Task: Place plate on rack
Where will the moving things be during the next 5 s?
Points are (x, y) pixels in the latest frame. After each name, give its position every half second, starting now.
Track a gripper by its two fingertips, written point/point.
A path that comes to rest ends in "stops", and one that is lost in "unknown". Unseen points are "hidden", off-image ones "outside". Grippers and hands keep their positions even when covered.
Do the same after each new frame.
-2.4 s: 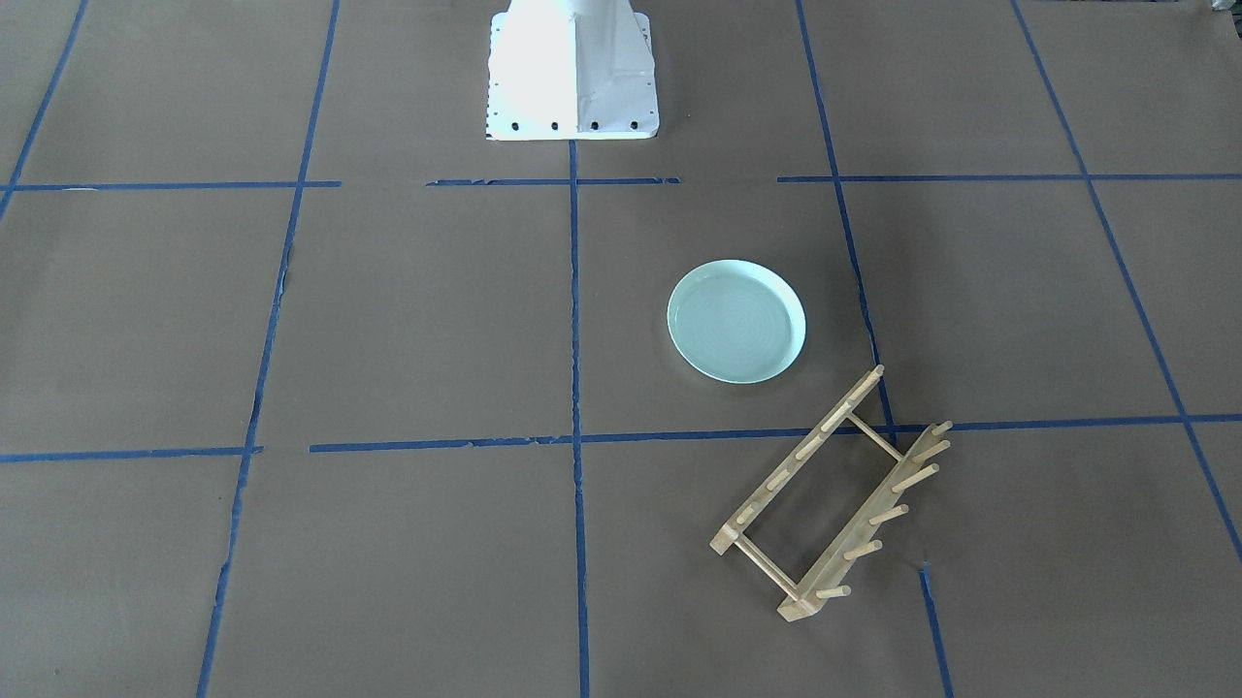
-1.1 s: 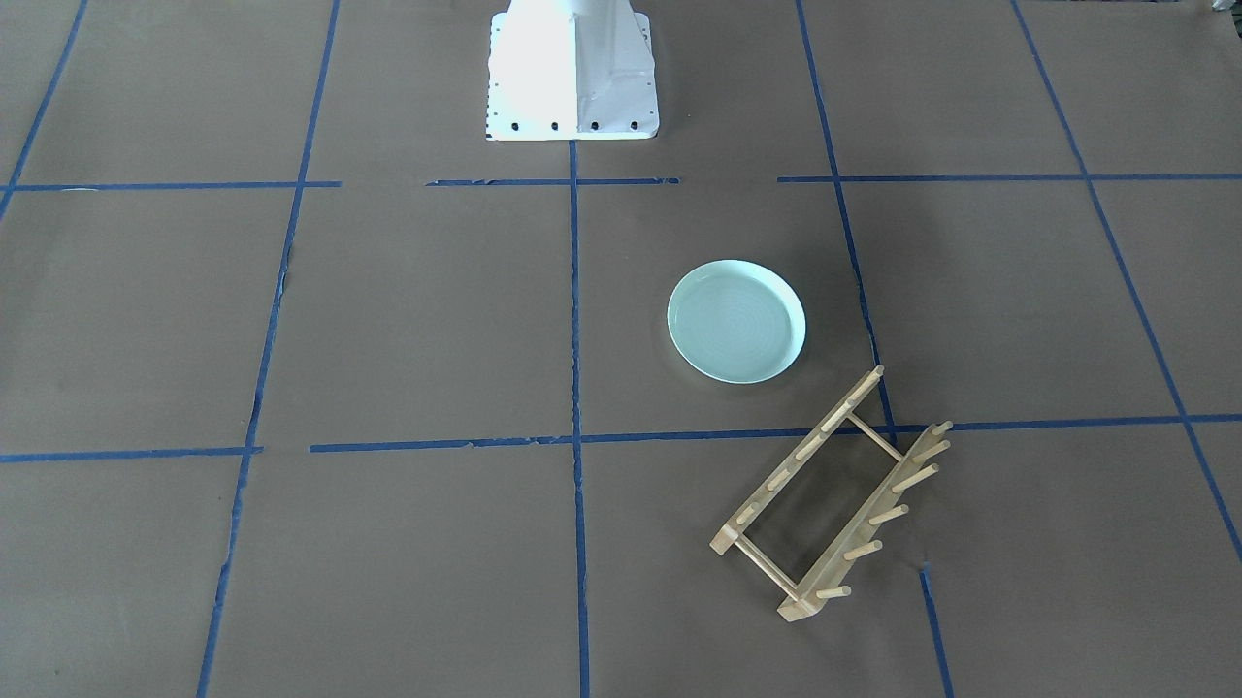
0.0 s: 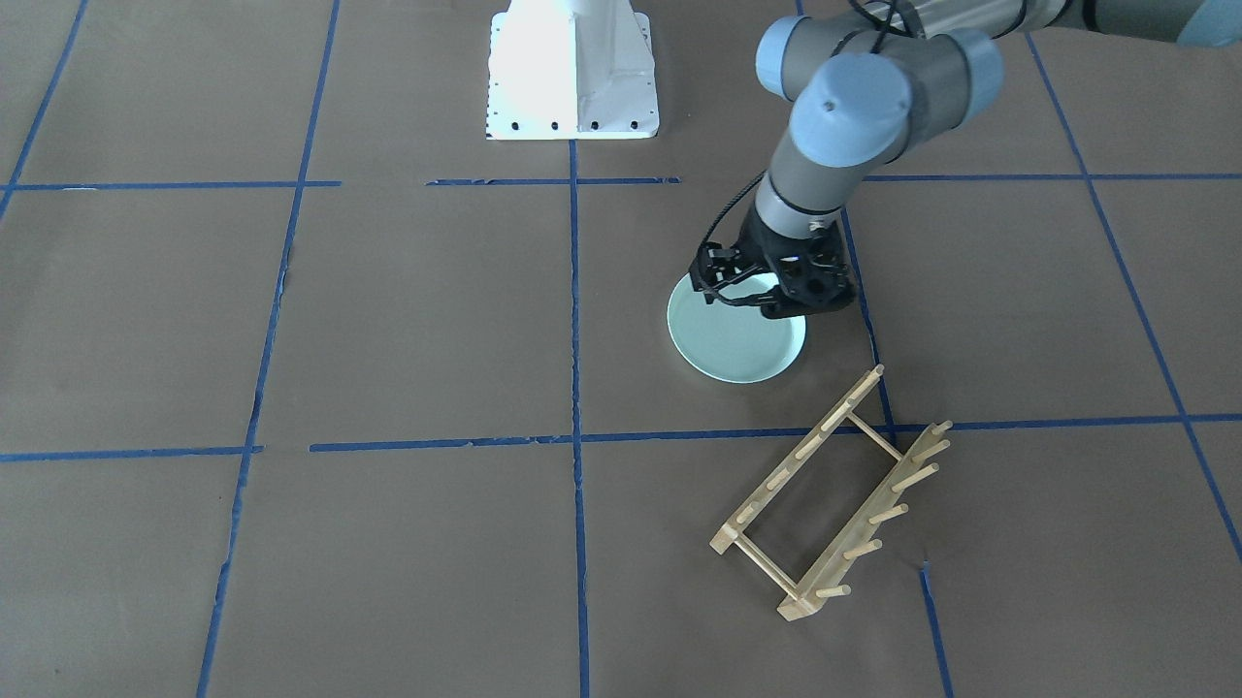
pale green plate: (736, 322) (736, 322) (736, 321) (737, 313) (734, 332) (754, 370) (812, 439) (856, 488) (874, 509) (872, 515) (857, 519)
robot's left gripper: (784, 290)/(715, 298) (709, 313)/(646, 319) (695, 317)/(647, 320) (673, 319)/(669, 320) (674, 324)/(671, 324) (700, 324)/(698, 324) (788, 390)/(787, 389) (853, 457)/(853, 456) (859, 481)/(858, 480) (850, 484)/(849, 484) (840, 491)/(839, 491)

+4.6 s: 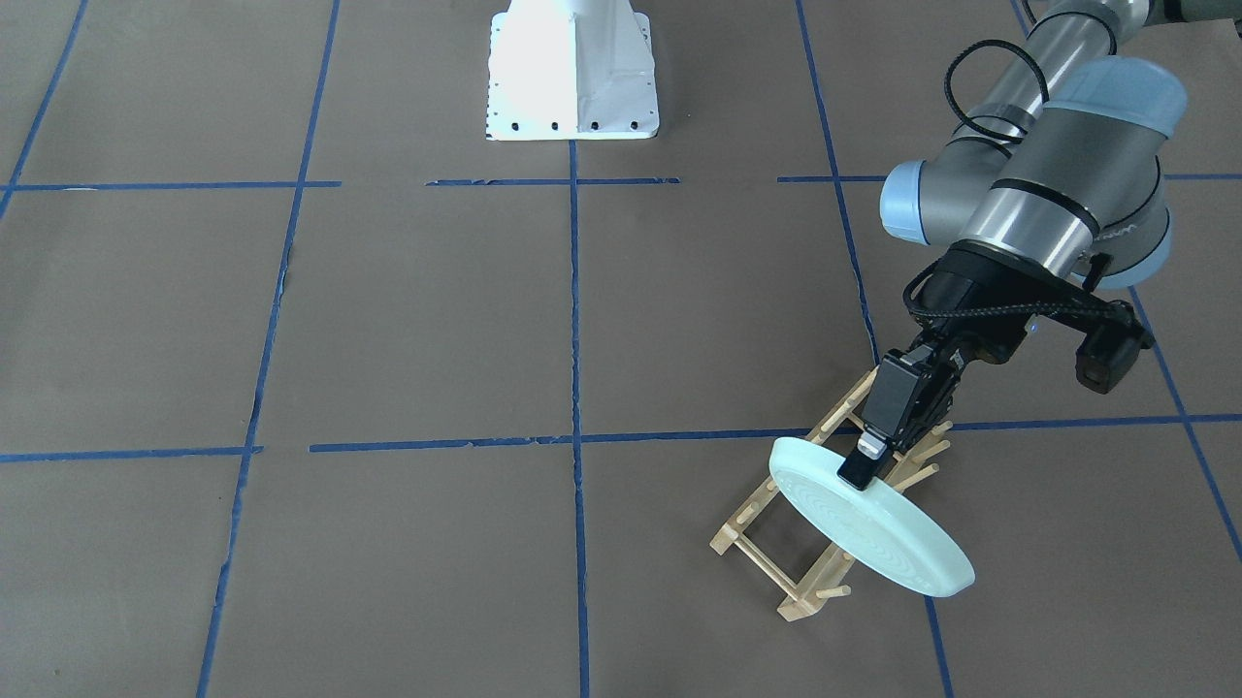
pale green plate: (871, 516) (853, 520) (835, 524) (827, 527) (818, 531) stops
robot's left gripper: (848, 484)/(847, 484) (838, 495)/(837, 494) (807, 496)/(806, 495) (791, 495)/(789, 495) (787, 496)/(785, 496) (826, 497)/(788, 489) (1062, 492)/(1001, 488) outside outside outside outside

